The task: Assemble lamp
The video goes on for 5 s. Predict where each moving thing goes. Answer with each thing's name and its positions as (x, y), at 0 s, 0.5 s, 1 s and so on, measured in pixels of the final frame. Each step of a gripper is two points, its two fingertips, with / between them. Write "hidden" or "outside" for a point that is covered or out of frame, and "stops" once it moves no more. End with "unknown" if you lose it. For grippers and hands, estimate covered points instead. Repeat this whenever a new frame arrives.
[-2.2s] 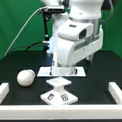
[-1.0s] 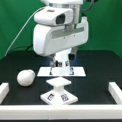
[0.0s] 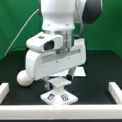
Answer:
white square lamp base: (59, 92) (58, 93) (70, 94) (75, 95) (80, 96) (84, 96) (97, 96) (103, 97) (104, 97) stops
gripper: (50, 88)/(67, 81) (51, 88)/(64, 83) (61, 89)/(77, 85) (71, 91)/(89, 88) (71, 91)/(89, 88) (73, 91)/(91, 89) (88, 92)/(107, 90) (96, 92)/(115, 90) (93, 87)/(118, 84) (80, 68)/(105, 65) (66, 66)/(90, 64)

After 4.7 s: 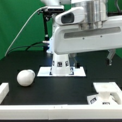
white light bulb: (26, 78) (26, 78) (26, 78) (26, 78) (26, 78) (26, 78) (26, 78) (27, 77) (30, 72) (38, 61) (52, 50)
gripper: (80, 68)/(105, 65) (51, 67)/(74, 67) (45, 68)/(67, 67) (27, 64)/(48, 63) (14, 64)/(33, 63) (10, 70)/(29, 69) (13, 77)/(31, 77) (16, 79)/(34, 79) (18, 79)/(33, 79) (30, 63)/(46, 63) (38, 52)/(57, 51)

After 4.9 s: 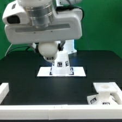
white light bulb: (49, 51) (63, 47) (86, 45) (102, 49) (104, 51) (104, 57) (105, 63) (105, 69) (106, 70) (104, 70) (104, 70)
gripper: (39, 51)/(58, 50) (55, 46)/(75, 46) (75, 43)/(97, 42) (90, 45)/(112, 44) (93, 47)/(115, 46) (93, 55)/(115, 54) (95, 60)/(117, 59) (95, 67)/(116, 66) (96, 68)/(118, 67) (90, 63)/(116, 63) (89, 66)/(115, 67)

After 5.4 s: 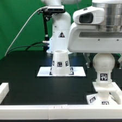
white light bulb: (104, 71) (107, 70) (110, 70) (111, 70) (108, 72) (107, 72) (105, 71) (106, 72) (106, 72) (106, 72) (106, 72)
gripper: (91, 67)/(117, 68) (93, 67)/(114, 69) (96, 69)/(112, 75) (102, 72)/(113, 78) (96, 66)/(119, 71) (97, 63)/outside (93, 68)/(115, 68) (93, 67)/(114, 69) (97, 66)/(108, 71) (98, 66)/(110, 72) (95, 67)/(120, 70)

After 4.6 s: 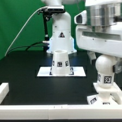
white square lamp base: (104, 97) (104, 97) (104, 97) (104, 97) (104, 97) (104, 96) (104, 96) (104, 97) (104, 97) (102, 97) (100, 96)
white light bulb: (106, 72) (107, 72) (106, 72) (106, 73) (104, 72) (104, 72) (105, 72) (105, 73) (106, 73) (104, 72) (101, 71)
gripper: (96, 66)/(113, 72) (95, 67)/(120, 70) (94, 68)/(118, 66) (95, 68)/(114, 67) (93, 67)/(115, 68) (98, 67)/(114, 71) (101, 67)/(112, 72) (93, 69)/(118, 71) (96, 69)/(121, 68) (94, 66)/(116, 63) (99, 65)/(113, 63)

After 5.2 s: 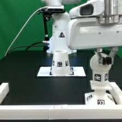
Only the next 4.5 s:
white square lamp base: (100, 95) (100, 95) (100, 95) (100, 95) (100, 95) (100, 95) (104, 96) stops
white light bulb: (101, 70) (100, 71) (101, 71) (101, 71) (100, 71) (100, 71) (104, 71) (104, 73) (105, 73) (105, 73)
gripper: (105, 64)/(107, 64) (104, 61)/(104, 61) (98, 56)/(106, 55) (92, 63)/(116, 60) (88, 69)/(113, 67) (90, 69)/(111, 67) (92, 67)/(112, 69) (96, 67)/(107, 72) (94, 67)/(114, 70) (91, 68)/(116, 68)

